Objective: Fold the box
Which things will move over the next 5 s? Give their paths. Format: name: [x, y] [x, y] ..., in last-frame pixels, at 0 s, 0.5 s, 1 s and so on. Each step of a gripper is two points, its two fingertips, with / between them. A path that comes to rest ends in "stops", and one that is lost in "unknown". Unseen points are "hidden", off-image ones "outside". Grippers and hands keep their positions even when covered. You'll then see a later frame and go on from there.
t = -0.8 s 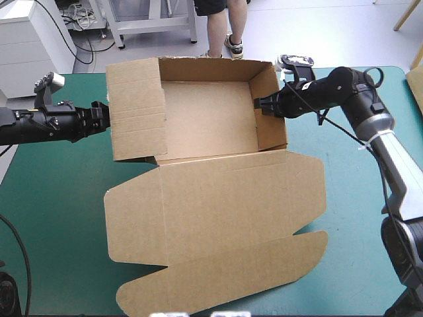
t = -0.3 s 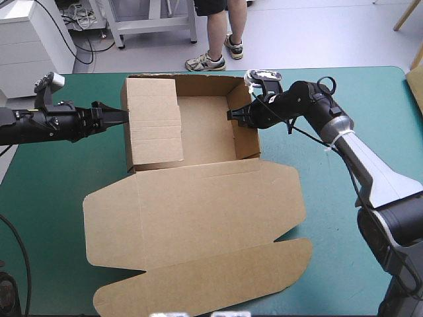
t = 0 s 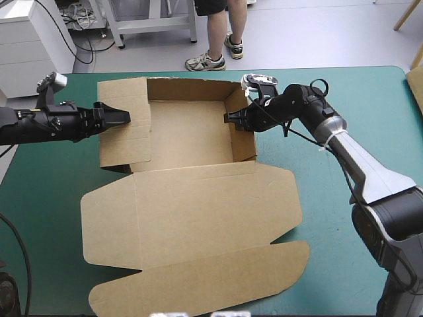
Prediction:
brown cardboard box: [189, 199] [182, 204] [180, 212] [191, 213] [202, 215] [213, 216] [219, 227] [222, 224] [224, 221] [226, 217] [226, 217]
left gripper: [130, 115]/[130, 120] [135, 130]/[135, 136] [126, 151]/[126, 156] [134, 153]/[135, 156] [142, 155]/[144, 156] [150, 157]/[153, 157] [164, 169]/[167, 169] [157, 151]/[163, 151] [149, 133]/[159, 133] [142, 115]/[155, 115] [55, 99]/[83, 96]
right gripper: [236, 129]/[237, 124] [228, 132]/[228, 128] [218, 140]/[219, 135] [233, 141]/[234, 138] [247, 143]/[249, 141] [261, 144]/[264, 144] [273, 166]/[276, 165] [273, 155]/[278, 155] [273, 145]/[280, 144] [273, 135]/[282, 134] [275, 132]/[284, 131]

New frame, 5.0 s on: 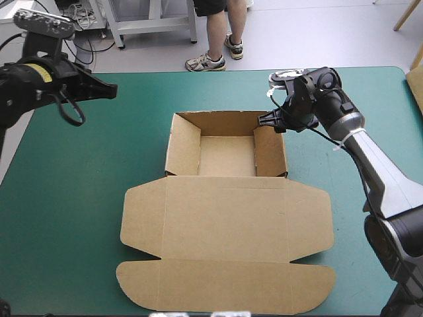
brown cardboard box: [226, 217] [226, 217] [226, 217] [235, 216] [303, 185] [335, 186] [357, 189] stops
left gripper: [53, 98]/[81, 96] [41, 136]/[78, 132] [44, 235]/[79, 234] [43, 261]/[78, 264] [47, 264]/[82, 268] [47, 264]/[82, 268] [47, 264]/[82, 268] [42, 264]/[78, 267] [36, 264]/[73, 267] stops
right gripper: [275, 132]/[284, 131] [266, 149]/[285, 148] [274, 151]/[281, 150] [282, 149]/[286, 148] [361, 131]/[365, 131] [399, 139]/[400, 140] [422, 143]/[422, 145] [406, 139]/[421, 141] [377, 163]/[405, 159] [351, 241]/[384, 237] [350, 264]/[384, 262]

